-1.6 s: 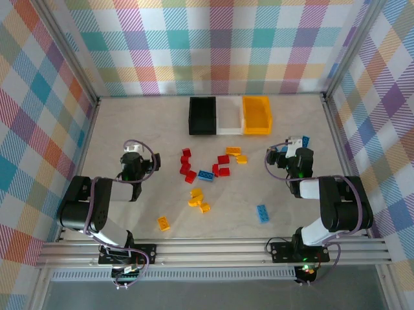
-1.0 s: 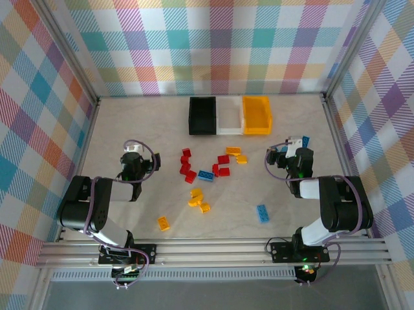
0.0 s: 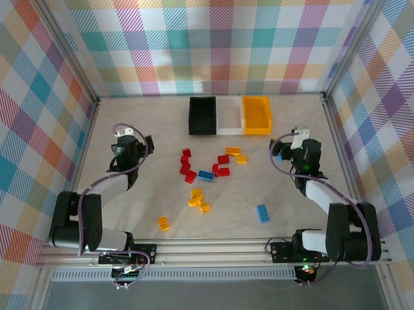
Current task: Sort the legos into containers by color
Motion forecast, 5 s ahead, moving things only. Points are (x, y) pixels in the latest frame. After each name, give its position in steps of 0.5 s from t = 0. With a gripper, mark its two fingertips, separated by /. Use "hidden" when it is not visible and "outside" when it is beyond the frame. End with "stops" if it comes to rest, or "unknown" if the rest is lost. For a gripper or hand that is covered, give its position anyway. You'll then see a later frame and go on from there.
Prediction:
long blue lego brick: (263, 214) (263, 214) (263, 214) (263, 214) (261, 207) (255, 190) (251, 173) (252, 154) (253, 135) (254, 119) (254, 119)
robot's left gripper: (122, 143)/(145, 138) (133, 147)/(154, 138) (166, 172)/(187, 169) (164, 176)/(184, 172) (164, 178)/(184, 174) (164, 180)/(184, 176) (164, 181)/(184, 176) (164, 182)/(184, 178) (165, 184)/(185, 180) (166, 183)/(186, 178) (167, 181)/(187, 177)
robot's right gripper: (275, 139)/(297, 139) (259, 149)/(280, 153) (249, 202)/(272, 205) (251, 209)/(271, 212) (253, 212)/(266, 214) (255, 211)/(262, 212) (247, 155)/(254, 156) (252, 112)/(257, 114) (250, 110)/(263, 113) (273, 138)/(288, 144) (276, 153)/(287, 158)

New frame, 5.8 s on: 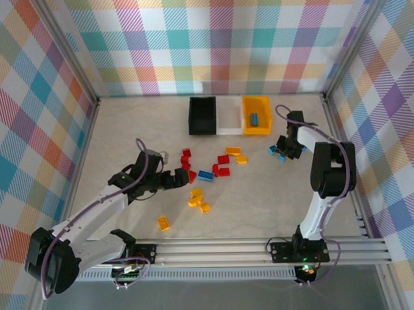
long blue lego brick: (283, 154) (279, 140) (267, 126) (257, 118) stops
small square blue lego brick: (273, 150) (273, 150) (273, 150) (273, 150) (273, 150) (271, 149) (269, 149) (270, 149) (269, 147) (260, 122) (252, 114)
robot's left gripper: (166, 182)/(186, 178) (167, 182)/(187, 177) (167, 183)/(187, 178) (167, 183)/(187, 178) (169, 182)/(189, 177) (173, 181)/(192, 175) (173, 180)/(192, 175) (172, 180)/(192, 174) (171, 181)/(191, 175) (171, 181)/(191, 175) (176, 179)/(197, 177)
robot's right gripper: (280, 153)/(286, 156) (281, 147)/(285, 149) (259, 109)/(262, 111) (253, 113)/(259, 117) (265, 131)/(280, 135) (263, 147)/(278, 149) (263, 147)/(276, 149) (263, 149)/(274, 149) (265, 148)/(272, 149) (258, 113)/(264, 114) (250, 113)/(262, 115)

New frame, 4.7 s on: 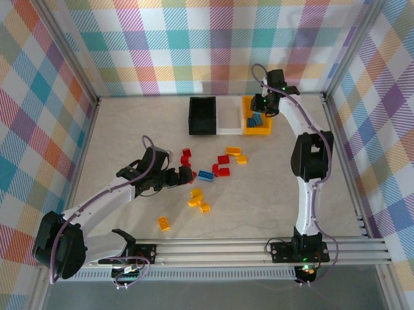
small square blue lego brick: (254, 107) (250, 119) (250, 119) (250, 119) (250, 119) (250, 119) (250, 119) hidden hidden hidden hidden
long blue lego brick: (206, 176) hidden (206, 176) (206, 176) (206, 176) (210, 165) (213, 156) hidden hidden hidden hidden
robot's left gripper: (170, 182)/(190, 177) (188, 174)/(209, 176) (197, 170)/(215, 177) (198, 172)/(215, 179) (199, 172)/(215, 179) (200, 173)/(212, 178) (218, 137)/(232, 142) (244, 123)/(256, 126) (253, 114)/(266, 117) (249, 108)/(267, 112) (245, 119)/(265, 125)
robot's right gripper: (254, 108)/(261, 109) (255, 117)/(269, 120) (261, 140)/(276, 144) (260, 144)/(275, 149) (261, 149)/(275, 154) (262, 148)/(276, 153) (279, 147)/(293, 155) (297, 149)/(310, 159) (297, 146)/(308, 157) (295, 142)/(306, 152) (302, 139)/(314, 148)

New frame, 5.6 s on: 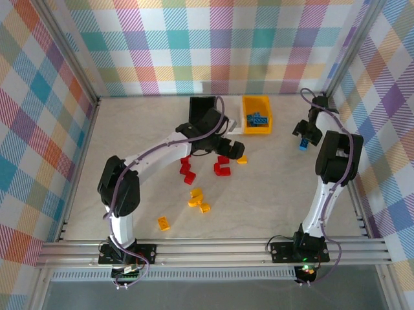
blue lego brick: (304, 143) (303, 143) (301, 143) (272, 111) (255, 107) hidden hidden (254, 108) stops
red lego brick: (217, 169) (217, 169) (217, 169) (217, 169) (217, 169) (217, 169) (217, 169) (217, 169) (217, 169) (216, 169) (220, 150)
robot's left gripper: (219, 144)/(239, 151) (209, 150)/(229, 158) (204, 155)/(224, 163) (191, 160)/(212, 164) (175, 163)/(197, 164) (169, 172)/(191, 170) (163, 177)/(183, 172) (161, 177)/(181, 172) (159, 179)/(180, 174) stops
robot's right gripper: (298, 136)/(310, 142) (298, 140)/(307, 144) (298, 141)/(304, 143) (269, 108)/(275, 110) (253, 103)/(260, 106) (239, 120)/(250, 122) (217, 173)/(229, 170) (212, 168)/(223, 165) (212, 167)/(221, 164) (212, 166)/(218, 164) (208, 149)/(214, 148)

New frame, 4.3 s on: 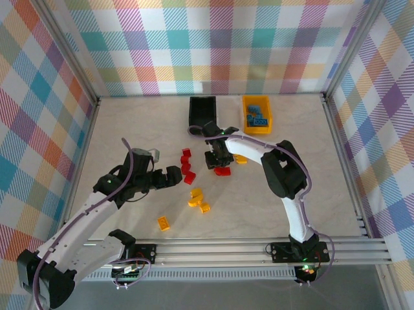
red lego brick: (217, 169) (215, 169) (227, 122) (227, 120) (225, 121) stops
robot's right gripper: (212, 166)/(219, 164) (211, 165)/(217, 163) (220, 113)/(226, 112) (226, 114)/(232, 113) (224, 122)/(238, 122) (220, 177)/(236, 173) (217, 176)/(233, 172) (220, 173)/(231, 171) (219, 168)/(229, 165) (224, 120)/(234, 119) (222, 115)/(234, 114)

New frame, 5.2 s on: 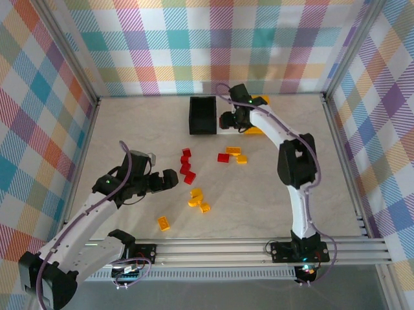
red lego brick: (223, 158) (223, 158) (223, 158) (223, 158) (223, 157) (224, 157) (225, 122) (230, 119) (232, 125) stops
robot's left gripper: (154, 185)/(174, 179) (157, 182)/(178, 176) (154, 182)/(175, 177) (153, 183)/(174, 177) (153, 183)/(174, 177) (152, 183)/(173, 177) (153, 185)/(173, 178) (154, 189)/(175, 183) (164, 193)/(185, 191) (176, 184)/(195, 185) (179, 181)/(195, 183)
robot's right gripper: (224, 125)/(238, 124) (215, 160)/(233, 159) (213, 155)/(230, 154) (215, 155)/(229, 155) (218, 156)/(229, 156) (219, 155)/(229, 155) (222, 112)/(232, 112) (222, 113)/(234, 112) (226, 118)/(241, 118) (235, 149)/(250, 151) (236, 152)/(251, 154)

